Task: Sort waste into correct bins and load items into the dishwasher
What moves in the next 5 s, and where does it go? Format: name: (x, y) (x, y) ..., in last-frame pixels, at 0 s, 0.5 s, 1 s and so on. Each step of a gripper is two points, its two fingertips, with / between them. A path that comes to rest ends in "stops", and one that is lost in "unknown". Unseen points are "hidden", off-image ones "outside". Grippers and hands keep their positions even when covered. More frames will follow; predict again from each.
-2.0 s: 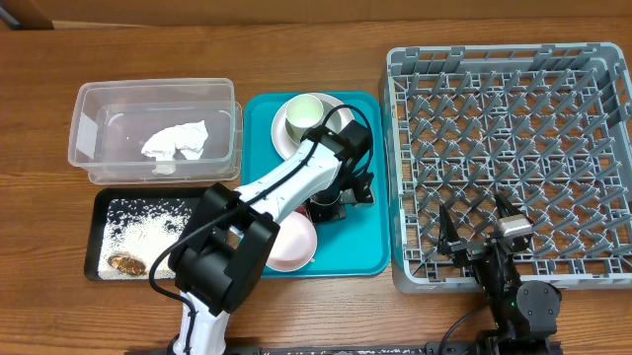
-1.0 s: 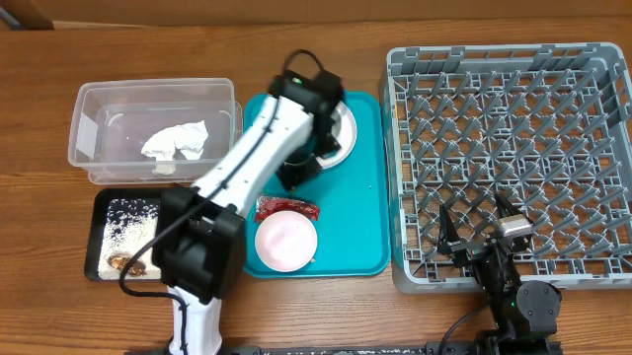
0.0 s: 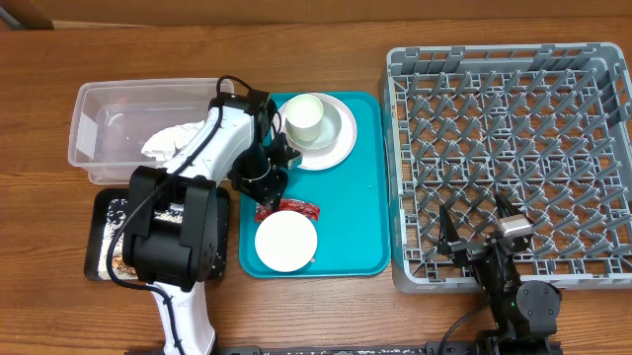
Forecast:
red snack wrapper: (287, 208) (286, 185) (248, 143) (164, 129) (145, 137) (151, 139) stops
robot's left gripper: (265, 203)/(275, 209) (275, 207)/(275, 207) (255, 126)/(255, 126) (158, 123)/(159, 123) (123, 124)/(136, 120) (162, 120)/(184, 111) (272, 110)/(292, 107) (307, 156)/(308, 156) (328, 165)/(328, 165) (349, 165)/(350, 165) (294, 163)/(294, 163)
robot's right gripper: (443, 206)/(495, 195) (443, 206)/(495, 195) (443, 206)/(495, 195) (443, 206)/(495, 195) (443, 206)/(495, 195) (443, 206)/(495, 195) (443, 206)/(495, 195) (443, 206)/(495, 195) (444, 205)/(496, 193) (429, 214)/(477, 193) (445, 215)/(493, 194)

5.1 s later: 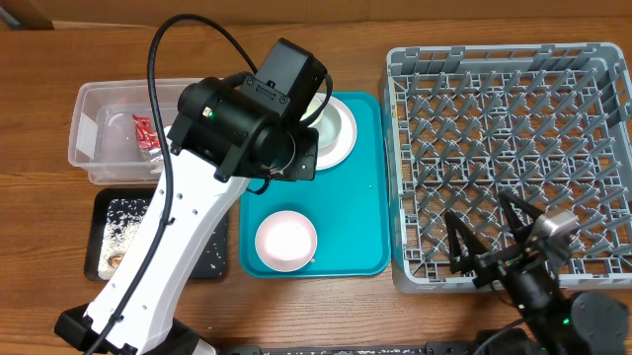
small pink bowl: (286, 241) (286, 241) (286, 241) (286, 241) (286, 241) (286, 241) (286, 241) (286, 241) (286, 240) (290, 229) (301, 210)
robot's left gripper: (290, 162)/(290, 162) (281, 189)/(281, 189) (260, 212)/(260, 212) (207, 188)/(207, 188) (168, 183)/(168, 183) (157, 193)/(164, 187) (165, 202)/(169, 199) (148, 219)/(188, 183) stops
robot's right gripper: (449, 213)/(498, 192) (438, 204)/(482, 194) (437, 206)/(473, 196) (403, 194)/(423, 190) (312, 230)/(330, 217) (264, 254)/(280, 236) (280, 237)/(280, 237) (284, 235)/(284, 235) (289, 229)/(289, 229) (305, 206)/(305, 206) (322, 179)/(322, 179)

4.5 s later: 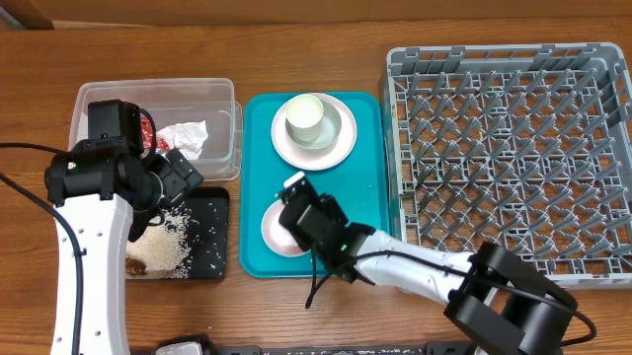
small pink bowl: (290, 228) (301, 209) (307, 199) (308, 198) (309, 199) (309, 200) (309, 201) (310, 204) (312, 204) (316, 187) (365, 129)
robot's right gripper: (307, 204)/(307, 204) (322, 179)/(322, 178) (295, 190)/(310, 181) (274, 219)/(291, 204) (275, 230)/(295, 213) (277, 234)/(299, 216) (283, 232)/(294, 222) (289, 231)/(294, 226) (292, 224)/(293, 224) (292, 217)/(292, 217) (354, 120)/(354, 120)

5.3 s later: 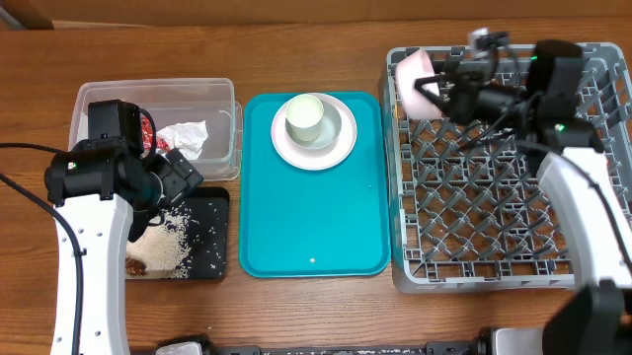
small pink bowl: (418, 85) (428, 96) (431, 96) (438, 94) (440, 92) (451, 92) (452, 91) (456, 92) (450, 95) (448, 100) (442, 103)
robot's right gripper: (419, 84)/(419, 84) (436, 92)/(436, 92) (437, 89)/(437, 89) (442, 88)/(442, 89) (447, 87)/(448, 87) (458, 85)/(459, 87) (460, 85)/(460, 87) (460, 79)/(460, 80) (459, 82)/(459, 83) (457, 87)/(457, 87) (450, 85)/(450, 85)

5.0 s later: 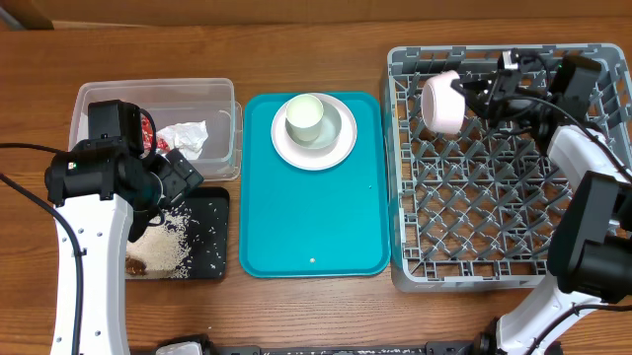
small pink bowl: (442, 103) (442, 103) (447, 109) (457, 112) (456, 113) (455, 114) (454, 114) (454, 114) hidden hidden hidden
robot's left gripper: (147, 220)/(189, 182) (147, 220)/(189, 182) (147, 220)/(189, 182) (147, 220)/(189, 182) (147, 220)/(189, 182) (147, 220)/(189, 182) (147, 220)/(189, 182) (147, 207)/(186, 167) (167, 165)/(198, 123) (278, 111)/(288, 104) (278, 106)/(299, 97)
robot's right gripper: (450, 85)/(450, 85) (451, 87)/(451, 88) (481, 77)/(481, 89) (493, 76)/(502, 87) (448, 94)/(448, 94) (474, 106)/(475, 106) (445, 105)/(454, 105) (401, 104)/(442, 118) (398, 113)/(437, 134) stops

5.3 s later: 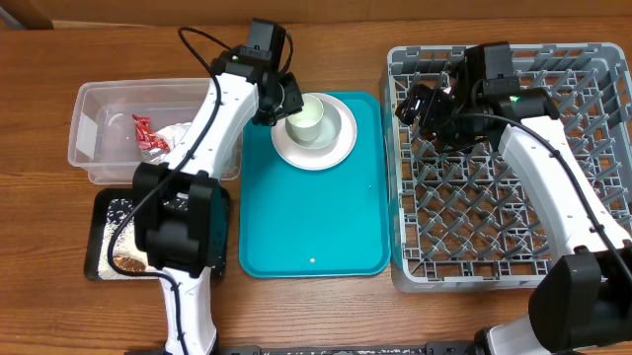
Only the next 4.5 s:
pale white cup: (304, 116) (314, 97) (324, 78) (366, 85) (390, 101) (390, 100) (390, 100) (389, 102) (421, 132) (439, 149)
robot's left gripper: (281, 113)/(294, 108) (289, 113)/(289, 113) (295, 67)/(295, 67) (351, 84)/(351, 84) (375, 99)/(375, 99) (375, 99)/(375, 99) (371, 108)/(374, 107) (351, 100)/(365, 98) (304, 87)/(329, 76) (281, 91)/(316, 84)
robot's right gripper: (398, 112)/(437, 133) (400, 112)/(440, 132) (385, 127)/(417, 130) (393, 133)/(399, 115) (396, 131)/(395, 112) (396, 125)/(395, 109) (394, 123)/(395, 106) (394, 123)/(398, 108) (417, 135)/(439, 139) (437, 154)/(464, 163)

